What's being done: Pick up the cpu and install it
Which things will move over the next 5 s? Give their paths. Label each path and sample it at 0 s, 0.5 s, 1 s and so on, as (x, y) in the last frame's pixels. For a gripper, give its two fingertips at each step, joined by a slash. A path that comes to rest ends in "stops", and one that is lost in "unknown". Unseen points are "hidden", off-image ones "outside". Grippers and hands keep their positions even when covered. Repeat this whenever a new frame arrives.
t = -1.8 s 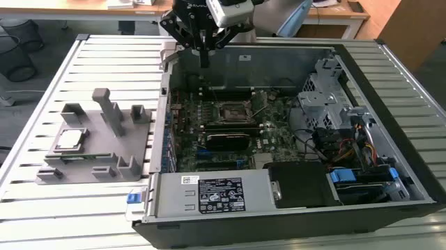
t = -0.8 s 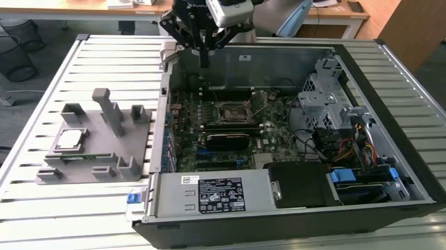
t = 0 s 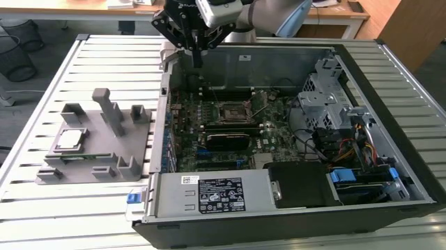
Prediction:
gripper: (199, 68)/(198, 68) (194, 68)/(194, 68) (190, 68)/(190, 68) (187, 69)/(187, 69) (185, 69)/(185, 69) (182, 69)/(181, 69) (178, 69)/(178, 69) (174, 69)/(173, 69) (170, 69)/(170, 69) (166, 69)/(166, 69) (163, 69)/(163, 69)

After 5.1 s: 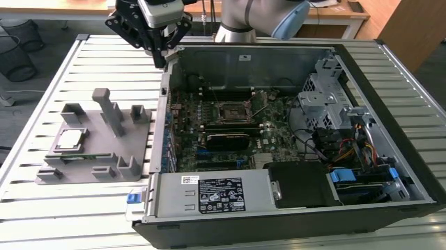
gripper: (162, 69)/(162, 69) (160, 69)/(159, 69) (157, 69)/(156, 69) (154, 69)/(154, 69) (151, 69)/(151, 69) (149, 69)/(149, 69) (146, 70)/(146, 70) (143, 70)/(143, 70) (140, 70)/(140, 70) (137, 70)/(137, 70) (135, 70)/(134, 70)

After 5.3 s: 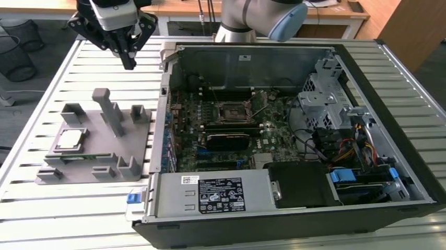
gripper: (133, 70)/(132, 70) (130, 71)/(129, 71) (126, 71)/(126, 71) (124, 71)/(124, 71) (121, 71)/(121, 71) (119, 71)/(118, 71) (116, 72)/(116, 72) (113, 72)/(113, 72) (110, 72)/(110, 72) (108, 72)/(108, 72) (105, 73)/(104, 73)

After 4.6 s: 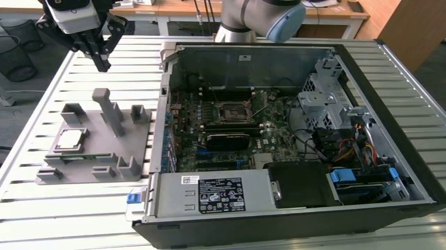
gripper: (107, 72)/(107, 72) (104, 73)/(104, 73) (99, 73)/(99, 73) (93, 73)/(93, 73) (87, 74)/(87, 74) (82, 74)/(82, 74) (79, 74)/(79, 74) (75, 75)/(75, 74) (70, 75)/(70, 75) (64, 75)/(64, 75) (57, 76)/(57, 76)

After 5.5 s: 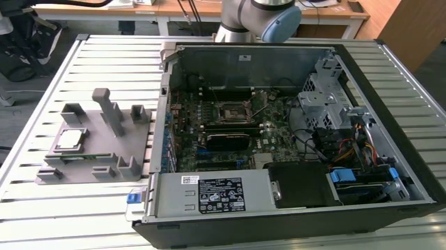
gripper: (50, 76)/(50, 76) (43, 77)/(43, 77) (37, 78)/(37, 78) (33, 78)/(33, 78) (32, 79)/(32, 79) (32, 79)/(31, 79) (31, 80)/(31, 80) (32, 81)/(32, 81) (33, 83)/(33, 83) (34, 84)/(34, 84) (35, 86)/(34, 86)

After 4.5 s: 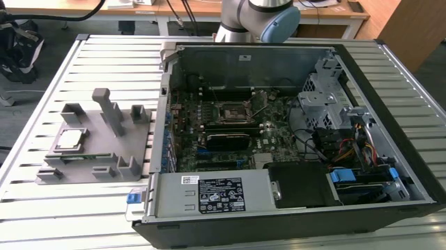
gripper: (34, 84)/(34, 84) (35, 86)/(34, 86) (39, 88)/(31, 88) (44, 88)/(26, 88) (47, 89)/(25, 90) (47, 91)/(25, 91) (48, 92)/(26, 92) (49, 93)/(27, 93) (49, 94)/(28, 94) stops

